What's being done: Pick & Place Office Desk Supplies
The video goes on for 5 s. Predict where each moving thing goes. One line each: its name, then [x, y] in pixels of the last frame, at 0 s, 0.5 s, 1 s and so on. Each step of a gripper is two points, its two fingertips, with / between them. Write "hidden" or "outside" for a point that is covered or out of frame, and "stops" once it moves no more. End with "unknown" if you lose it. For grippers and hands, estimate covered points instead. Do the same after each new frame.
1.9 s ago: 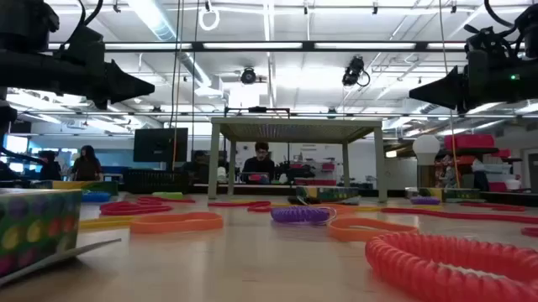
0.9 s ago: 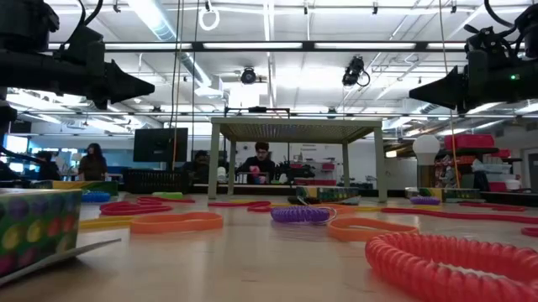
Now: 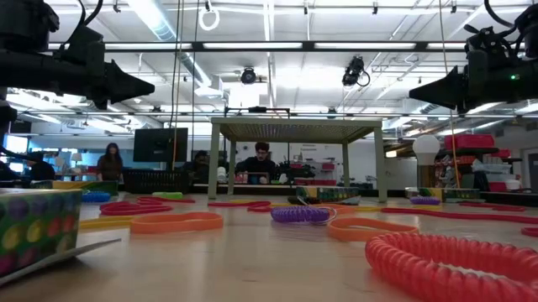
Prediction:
robot's right gripper: [408, 95]/[409, 96] [408, 96]/[408, 96] [408, 96]/[409, 96] [408, 96]/[408, 96] [409, 73]/[409, 75] [409, 80]/[409, 80] [433, 121]/[433, 121] [427, 139]/[426, 139] [523, 135]/[522, 135] outside outside

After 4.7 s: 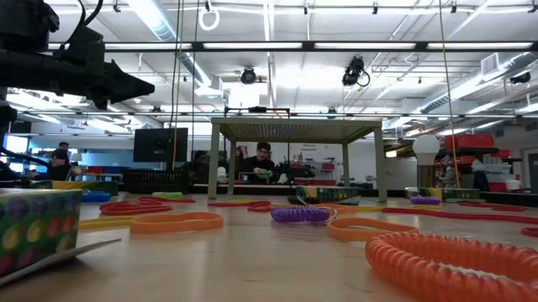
black slotted plastic basket: hidden hidden hidden hidden [381, 145] [360, 184] [358, 183] [338, 141] [302, 68] [282, 34] [290, 71]
robot's right gripper: outside outside outside outside [414, 151]/[416, 152] [400, 137]/[399, 144] [443, 174]/[414, 168] [408, 160]/[406, 159] [332, 61]/[332, 61] [294, 15]/[294, 16] [305, 76]/[305, 76]

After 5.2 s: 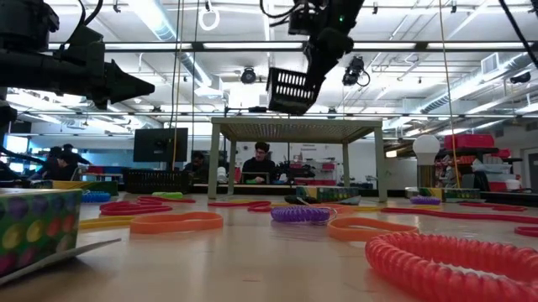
black slotted plastic basket: [293, 91] [314, 107] [319, 102] [323, 100] [322, 101] [331, 105] [338, 107] stops
robot's right gripper: [306, 93]/[305, 93] [324, 108]/[324, 108] [335, 98]/[335, 98] [334, 99]/[334, 99] [333, 99]/[333, 99] [343, 103]/[343, 103] [351, 104]/[350, 104] stops

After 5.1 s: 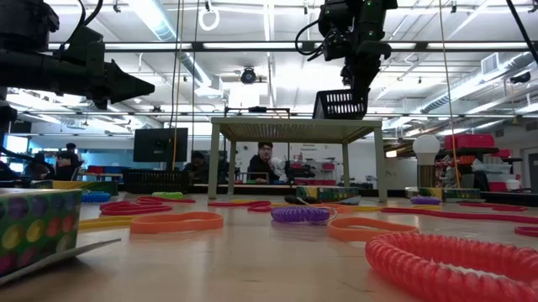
robot's left gripper: [154, 92]/[155, 91] [154, 92]/[155, 90] [154, 92]/[155, 91] [154, 92]/[155, 91] [154, 87]/[155, 86] [152, 62]/[152, 59] [145, 37]/[145, 34] [149, 39]/[149, 35] [165, 62]/[165, 62] [128, 95]/[127, 87] outside
robot's right gripper: [354, 104]/[354, 104] [355, 100]/[353, 102] [347, 75]/[346, 76] [329, 95]/[329, 96] [311, 78]/[311, 79] [310, 78]/[309, 78] [310, 79]/[309, 79] [302, 75]/[302, 75] [289, 96]/[289, 96] [289, 98]/[289, 98] [291, 93]/[290, 93]

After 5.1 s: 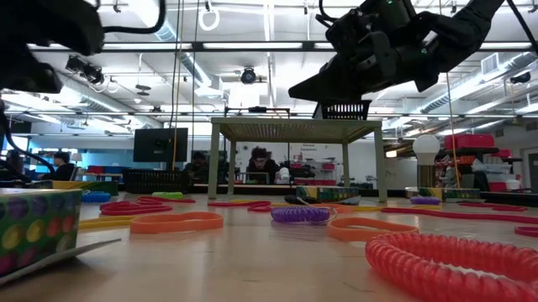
black slotted plastic basket: hidden hidden hidden hidden [146, 123] [227, 152] [231, 177] [233, 183] stops
robot's left gripper: outside outside outside outside [133, 93]/[133, 92] [213, 124]/[213, 123] [223, 138]/[223, 135] [222, 120]/[223, 113] [231, 81]/[231, 80] [241, 98]/[242, 96] [212, 127]/[227, 117]
robot's right gripper: [291, 92]/[291, 92] [290, 91]/[290, 91] [290, 91]/[290, 91] [290, 91]/[290, 91] [290, 91]/[290, 91] [291, 90]/[290, 90] [291, 90]/[290, 90] [295, 90]/[295, 91] [312, 101]/[311, 101] [314, 93]/[314, 93] [316, 97]/[315, 97]

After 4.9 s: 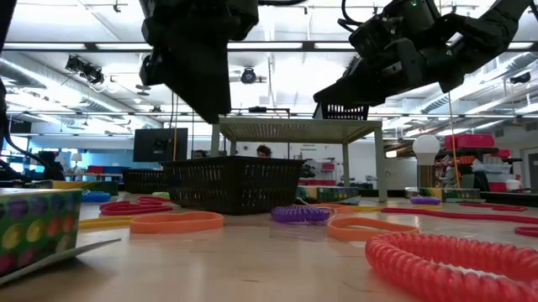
black slotted plastic basket: [233, 184] [233, 184] [232, 184] [232, 184] [231, 184] [231, 184] [231, 184] [231, 184] [238, 184] [234, 184] [245, 183]
robot's left gripper: [211, 123]/[223, 114] [233, 139]/[256, 132] [238, 167]/[250, 166] [203, 157]/[203, 157] [242, 141]/[252, 138] [247, 155]/[269, 151] [261, 152]/[284, 144] [254, 155]/[269, 150] [250, 157]/[263, 152] [246, 171]/[252, 170] [240, 170]/[240, 170]

